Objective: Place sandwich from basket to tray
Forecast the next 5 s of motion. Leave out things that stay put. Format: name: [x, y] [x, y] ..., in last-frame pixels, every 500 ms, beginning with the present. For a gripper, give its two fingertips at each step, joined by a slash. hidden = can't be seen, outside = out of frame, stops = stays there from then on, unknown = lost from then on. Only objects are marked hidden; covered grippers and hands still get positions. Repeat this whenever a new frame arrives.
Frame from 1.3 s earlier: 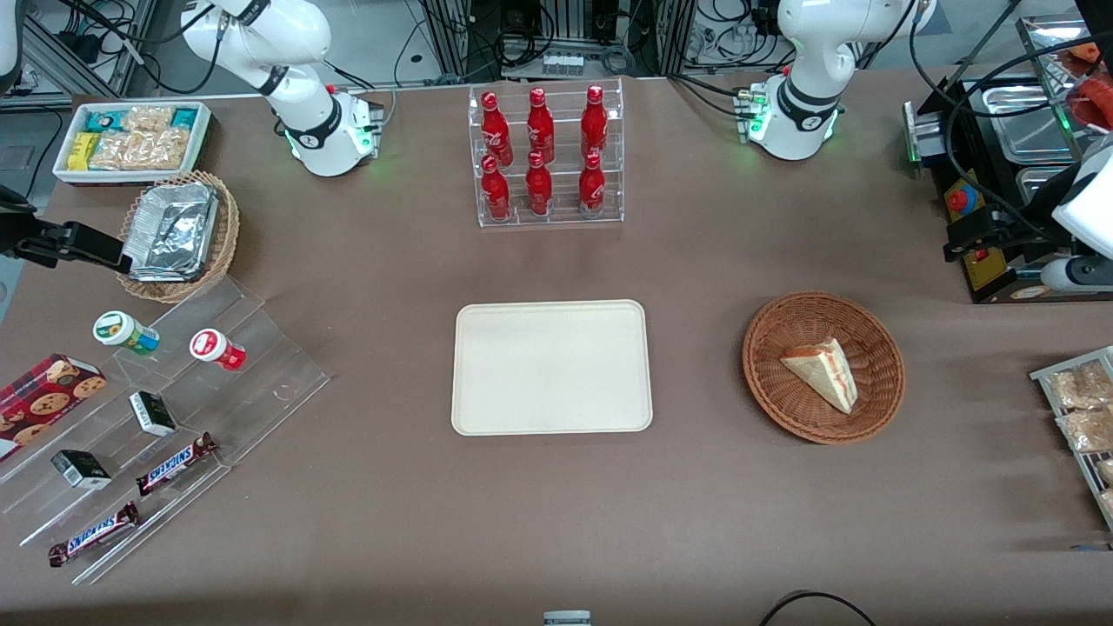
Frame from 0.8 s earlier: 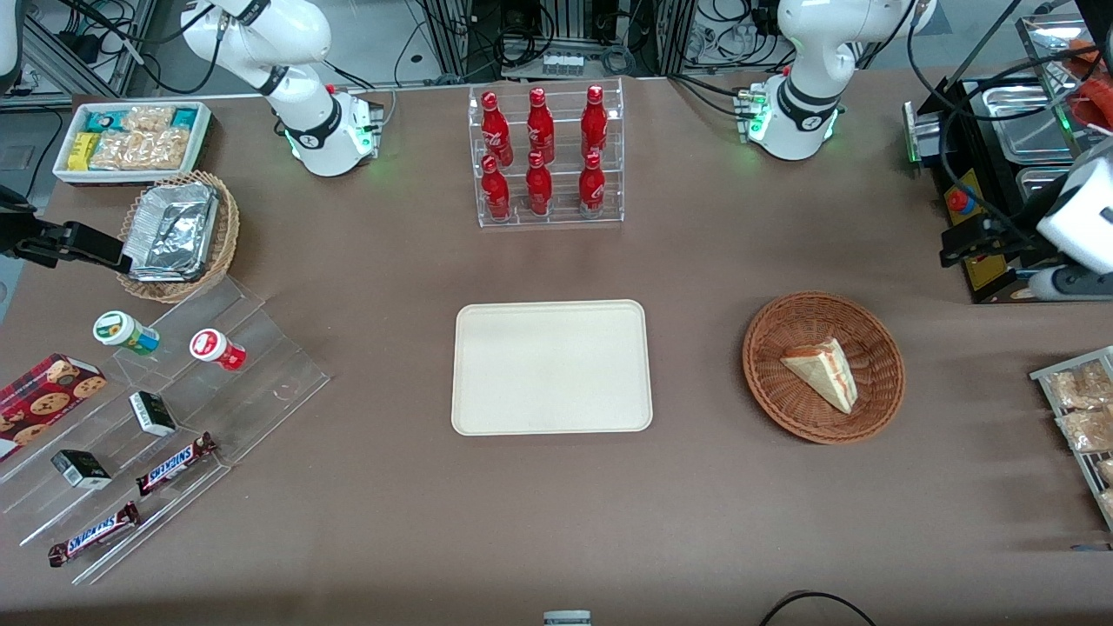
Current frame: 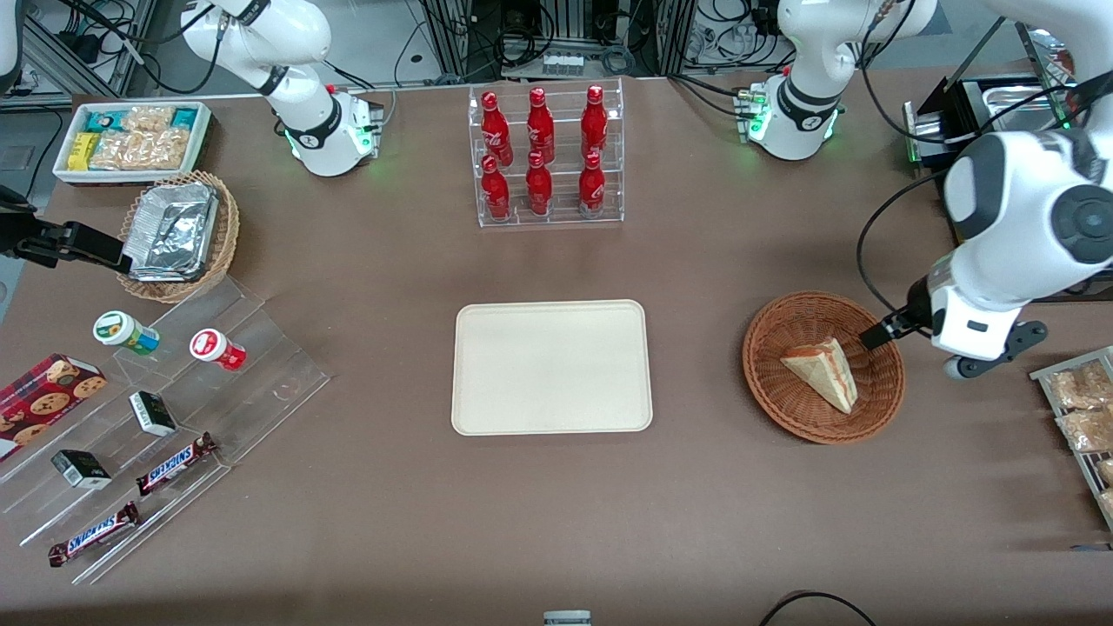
triangular sandwich: [826, 372] [826, 372] [826, 372] [826, 372] [828, 375] [808, 370] [761, 349] [697, 349] [626, 358] [558, 367] [555, 369]
gripper: [865, 343]/[912, 317] [835, 364]/[868, 332] [817, 371]/[847, 340] [811, 371]/[841, 340] [813, 368]/[831, 348] [823, 363]/[830, 355] [772, 331]/[781, 325] [660, 315]/[671, 312] [592, 331]/[603, 330] [554, 347]/[564, 346] [546, 349]/[566, 348]

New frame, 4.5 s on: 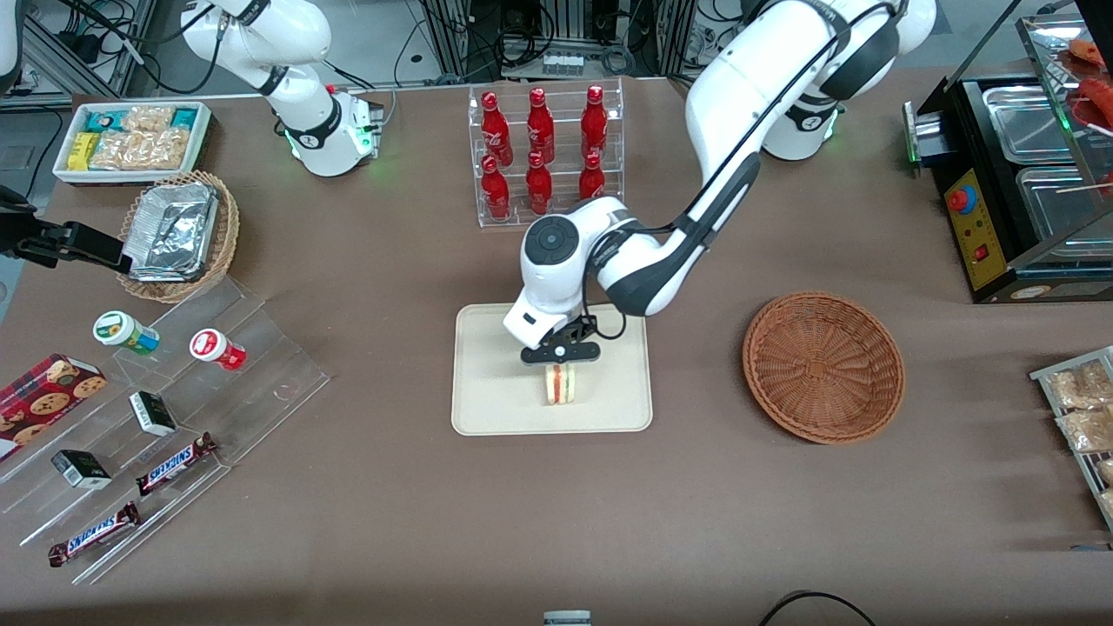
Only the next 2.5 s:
gripper: [554, 346]/[565, 346] [547, 349]/[565, 347] [535, 356]/[583, 351] [609, 343]/[667, 326] [725, 315]/[791, 300] [862, 279]/[936, 276]

